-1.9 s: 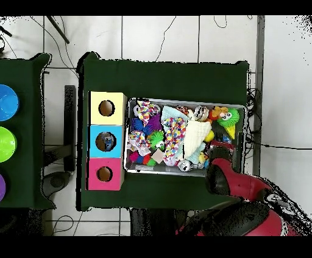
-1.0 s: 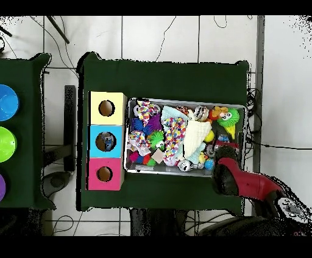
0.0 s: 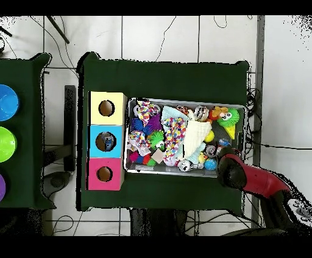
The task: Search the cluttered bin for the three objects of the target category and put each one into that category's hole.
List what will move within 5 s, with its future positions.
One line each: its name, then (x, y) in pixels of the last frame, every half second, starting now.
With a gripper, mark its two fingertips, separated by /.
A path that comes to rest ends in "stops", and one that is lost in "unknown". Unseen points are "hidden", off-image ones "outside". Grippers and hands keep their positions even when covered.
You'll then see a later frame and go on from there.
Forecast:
crushed plastic bottle with blue label: (224, 145) (224, 145) (221, 146) (221, 146) (221, 146) (220, 145) (222, 139) (222, 138) (221, 136) stops
gripper: (222, 143)/(230, 146) (222, 143)/(230, 146) (217, 143)/(226, 145) (217, 143)/(226, 146) (217, 143)/(225, 146) (215, 142)/(224, 144) (217, 136)/(226, 138) (217, 136)/(226, 138) (223, 135)/(223, 135) (220, 134)/(221, 134) (215, 133)/(224, 135)

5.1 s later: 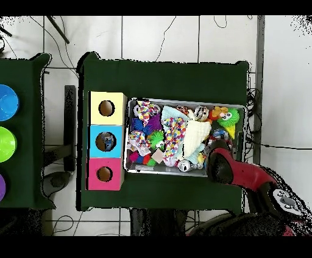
crushed plastic bottle with blue label: (220, 136) (219, 138) (219, 138) (218, 134) (218, 134) (219, 134) (222, 137) (222, 138) (223, 139) stops
gripper: (215, 133)/(224, 135) (214, 137)/(222, 139) (212, 140)/(221, 142) (210, 136)/(219, 138) (214, 134)/(222, 137) (216, 133)/(222, 136) (220, 134)/(220, 134) (220, 135)/(220, 135) (221, 134)/(229, 138) (224, 136)/(232, 140) (223, 136)/(231, 140)

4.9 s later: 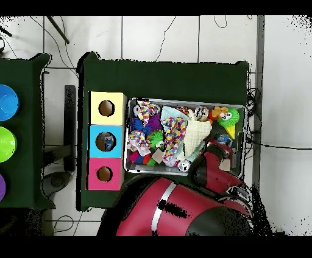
gripper: (223, 136)/(231, 140) (223, 137)/(231, 141) (220, 145)/(228, 149) (222, 146)/(222, 146) (223, 147)/(223, 147) (219, 147)/(227, 151) (219, 145)/(228, 148) (213, 137)/(222, 139) (212, 135)/(221, 136) (213, 135)/(221, 136) (218, 142)/(227, 143)

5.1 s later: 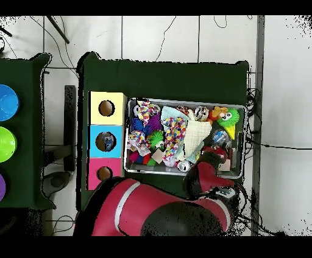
crushed plastic bottle with blue label: (221, 138) (221, 138) (221, 138) (221, 138) (221, 138) (221, 138) (220, 136) (220, 134) (221, 134) (224, 134) (226, 134)
gripper: (219, 142)/(228, 143) (230, 143)/(239, 145) (234, 145)/(244, 147) (231, 149)/(240, 151) (228, 148)/(237, 149) (226, 145)/(235, 147) (220, 141)/(229, 142) (219, 137)/(229, 138) (220, 137)/(229, 138) (222, 138)/(228, 138) (226, 137)/(226, 137)

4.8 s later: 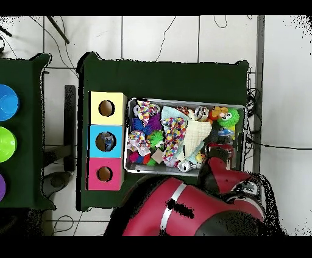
gripper: (226, 137)/(226, 137) (224, 136)/(227, 136) (218, 134)/(227, 134) (217, 133)/(227, 133) (220, 135)/(230, 136) (229, 144)/(238, 147) (234, 154)/(243, 159) (229, 169)/(239, 172) (232, 165)/(241, 167) (230, 152)/(239, 154) (217, 146)/(226, 147)

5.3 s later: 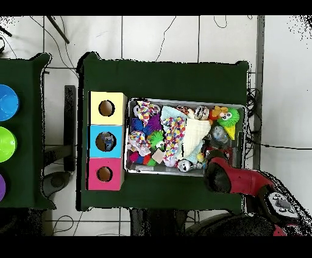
crushed plastic bottle with blue label: (219, 135) (216, 133) (215, 132) (213, 131) (211, 129) (211, 127) (211, 128) (213, 130) (214, 135) (215, 137) (215, 138)
cream cloth: (195, 135) (194, 134) (194, 133) (193, 130) (191, 124) (188, 119) (188, 119) (191, 120) (197, 122) (201, 123) (201, 122)
crushed silver can: (202, 112) (202, 112) (203, 111) (205, 109) (205, 93) (197, 57) (190, 46) (191, 41) stops
crushed dark can with silver top: (208, 145) hidden hidden hidden (202, 126) (203, 116) (204, 116) (205, 120) (210, 124) (214, 127) (214, 127)
gripper: (212, 144)/(221, 145) (210, 139)/(219, 140) (208, 139)/(217, 140) (204, 139)/(213, 139) (209, 122)/(219, 123) (212, 118)/(222, 119) (212, 121)/(221, 122) (214, 124)/(224, 125) (212, 138)/(222, 138) (207, 147)/(217, 148) (200, 132)/(211, 132)

